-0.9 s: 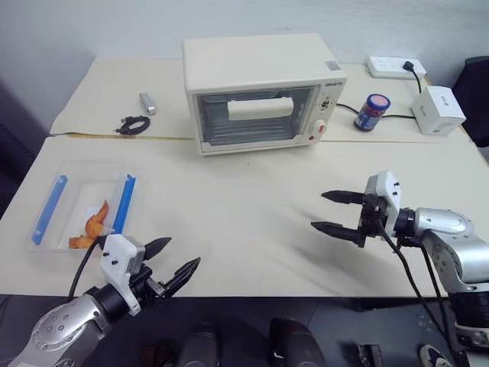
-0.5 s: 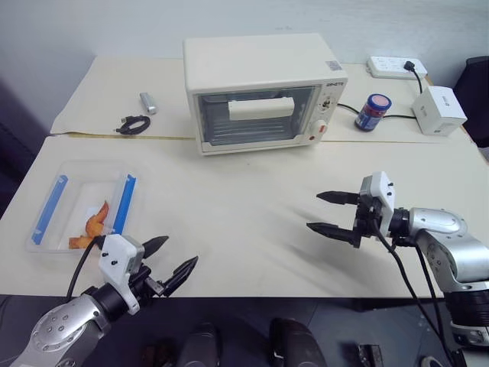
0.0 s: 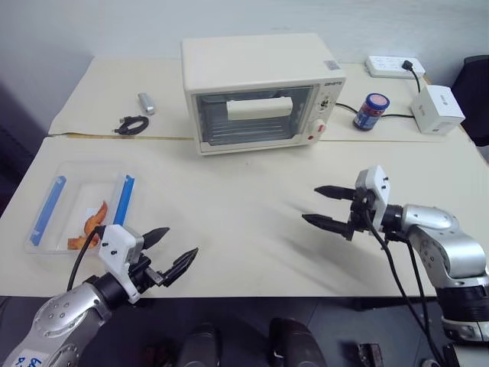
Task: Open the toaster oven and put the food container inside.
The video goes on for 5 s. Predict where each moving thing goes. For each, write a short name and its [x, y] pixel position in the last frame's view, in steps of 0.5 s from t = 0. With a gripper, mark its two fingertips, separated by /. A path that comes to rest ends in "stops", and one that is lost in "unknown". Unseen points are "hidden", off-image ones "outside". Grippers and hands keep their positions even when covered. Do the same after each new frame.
glass toaster oven door with white handle: [253, 117] [253, 117] [251, 122] [246, 136] [242, 149] [246, 161] [250, 173] stops
left gripper: [170, 228]/[198, 248] [162, 165]/[192, 194] [165, 136]/[192, 166] [183, 139]/[199, 158] [201, 142]/[207, 150] [213, 158]/[216, 162] [220, 185]/[223, 189] [193, 173]/[201, 181] [106, 184]/[114, 193] [45, 225]/[48, 235] [57, 247]/[59, 255]
right gripper: [314, 190]/[302, 216] [286, 136]/[269, 158] [275, 122]/[255, 143] [275, 140]/[257, 163] [276, 157]/[258, 184] [289, 175]/[275, 203] [307, 191]/[300, 224] [308, 179]/[308, 217] [292, 173]/[298, 211] [278, 174]/[289, 212] [278, 171]/[289, 213]

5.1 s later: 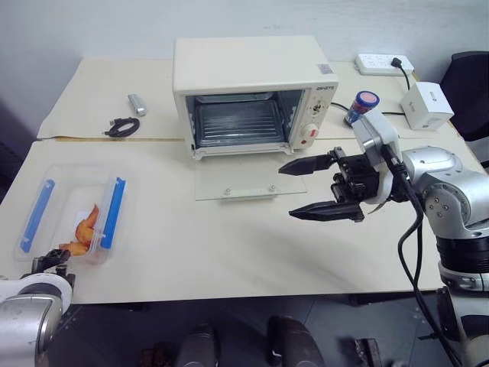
clear food container with blue clips: [74, 214] [65, 216] [99, 170] [222, 162] [251, 162] [250, 161] [249, 161] [249, 127] [233, 116] [243, 118] [236, 117]
glass toaster oven door with white handle: [251, 176] [251, 176] [251, 176] [251, 176] [251, 176] [251, 176] [251, 176] [251, 176] [251, 176] [251, 176] [241, 158]
left gripper: [61, 250]/[64, 258] [60, 249]/[62, 254] [64, 206]/[75, 210] [173, 168]/[176, 179] [212, 152]/[214, 159] [212, 170]/[214, 175] [212, 187]/[214, 191] [228, 152]/[231, 155] [203, 139]/[206, 143] [156, 163]/[172, 192] [142, 151]/[163, 185]
right gripper: [278, 171]/[289, 213] [280, 167]/[290, 209] [291, 161]/[297, 202] [306, 164]/[306, 203] [316, 168]/[312, 206] [298, 180]/[294, 203] [279, 192]/[277, 201] [273, 155]/[271, 158] [278, 151]/[277, 154] [295, 200]/[293, 202] [296, 153]/[294, 156]

